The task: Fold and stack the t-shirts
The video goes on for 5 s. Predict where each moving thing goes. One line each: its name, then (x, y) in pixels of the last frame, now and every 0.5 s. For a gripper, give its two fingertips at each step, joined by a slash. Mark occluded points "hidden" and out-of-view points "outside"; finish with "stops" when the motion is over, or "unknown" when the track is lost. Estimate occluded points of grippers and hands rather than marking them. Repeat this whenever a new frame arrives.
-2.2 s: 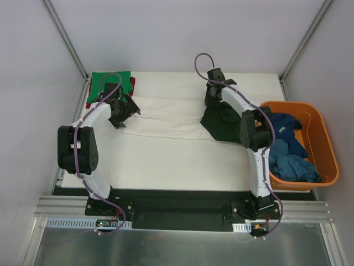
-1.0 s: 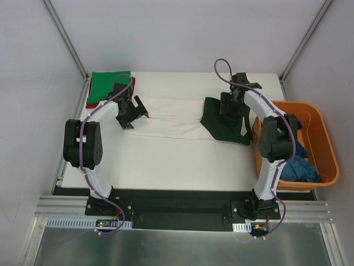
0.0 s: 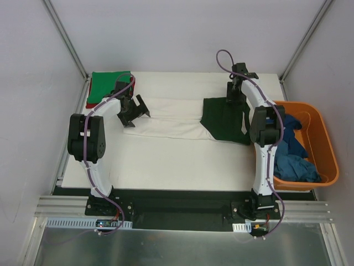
white and green printed t-shirt: (188, 119) (188, 119) (188, 119) (190, 123) (190, 125) (187, 128) (194, 125) (198, 122) stops
robot's left gripper: (135, 125)/(150, 116) (139, 111)/(154, 102) (141, 121)/(156, 113) (158, 163)/(175, 158) (161, 146)/(177, 143) (158, 148)/(174, 144) (176, 158)/(192, 154) (178, 153)/(195, 151) (162, 169)/(175, 167) (166, 171)/(171, 171) (170, 172)/(170, 172)
robot's right gripper: (230, 104)/(238, 105) (218, 104)/(236, 106) (210, 121)/(226, 127) (201, 95)/(214, 101) (201, 90)/(215, 94) (190, 122)/(206, 125) (195, 110)/(210, 114) (207, 119)/(224, 122) (209, 160)/(226, 165) (210, 172)/(227, 177) (211, 174)/(222, 178)

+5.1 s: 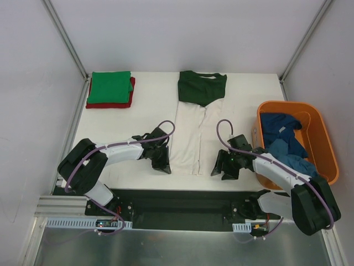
white and green printed t-shirt: (199, 122) (198, 125) (197, 126) (196, 124) (196, 118) (196, 115) stops
robot's left gripper: (170, 172)/(171, 172) (170, 173)/(171, 173) (166, 185)/(166, 184) (173, 149)/(173, 149) (175, 118)/(176, 118) (176, 111)/(177, 111) (177, 111)/(177, 111) (169, 114)/(183, 110) (156, 131)/(172, 126) (155, 135)/(170, 130) (161, 141)/(173, 136)
robot's right gripper: (212, 175)/(221, 178) (217, 177)/(217, 177) (212, 192)/(212, 192) (215, 158)/(215, 158) (220, 131)/(220, 131) (220, 121)/(220, 121) (219, 119)/(219, 119) (212, 116)/(227, 121) (195, 125)/(209, 128) (192, 100)/(205, 105) (209, 127)/(224, 132)

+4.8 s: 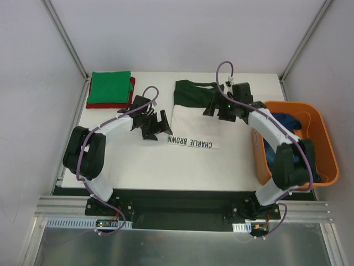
white and green printed t-shirt: (196, 115) (196, 115) (196, 116) (194, 122) (192, 136) (192, 138) (192, 135) (192, 135) (192, 135) (190, 137) (190, 137)
robot's left gripper: (158, 138)/(172, 133) (169, 142)/(173, 140) (171, 142)/(172, 142) (164, 152)/(165, 151) (163, 137)/(163, 136) (171, 117)/(171, 116) (172, 112)/(172, 112) (165, 113)/(180, 108) (178, 124)/(192, 120) (172, 141)/(186, 135) (166, 131)/(181, 127)
robot's right gripper: (204, 114)/(219, 118) (211, 144)/(223, 149) (213, 148)/(217, 150) (213, 163)/(213, 163) (218, 155)/(218, 155) (222, 135)/(222, 135) (220, 125)/(220, 125) (215, 117)/(227, 125) (194, 141)/(205, 148) (200, 145)/(211, 153) (204, 142)/(216, 148)

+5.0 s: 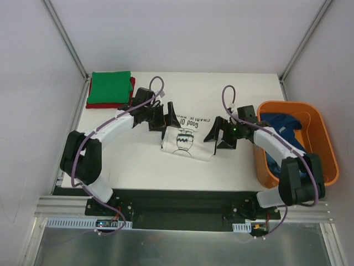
white and green printed t-shirt: (190, 137) (190, 137) (189, 136) (179, 127) (144, 97) (131, 81) (131, 77) (127, 73) (120, 74) (115, 80) (113, 82)
robot's left gripper: (165, 129)/(180, 126) (159, 133)/(173, 130) (171, 135)/(174, 135) (161, 121)/(162, 122) (125, 81)/(127, 81) (118, 66)/(119, 67) (117, 63)/(118, 64) (111, 60)/(112, 60) (103, 60)/(105, 60) (97, 73)/(98, 73) (90, 74)/(94, 75)
robot's right gripper: (204, 141)/(217, 147) (216, 137)/(231, 141) (221, 139)/(237, 143) (229, 137)/(247, 140) (237, 135)/(256, 138) (238, 133)/(257, 136) stops

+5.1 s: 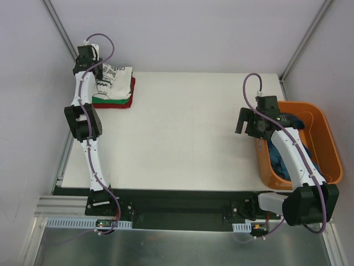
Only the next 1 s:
robot's left gripper: (86, 74)/(97, 75) (87, 72)/(105, 71) (120, 91)/(139, 88)

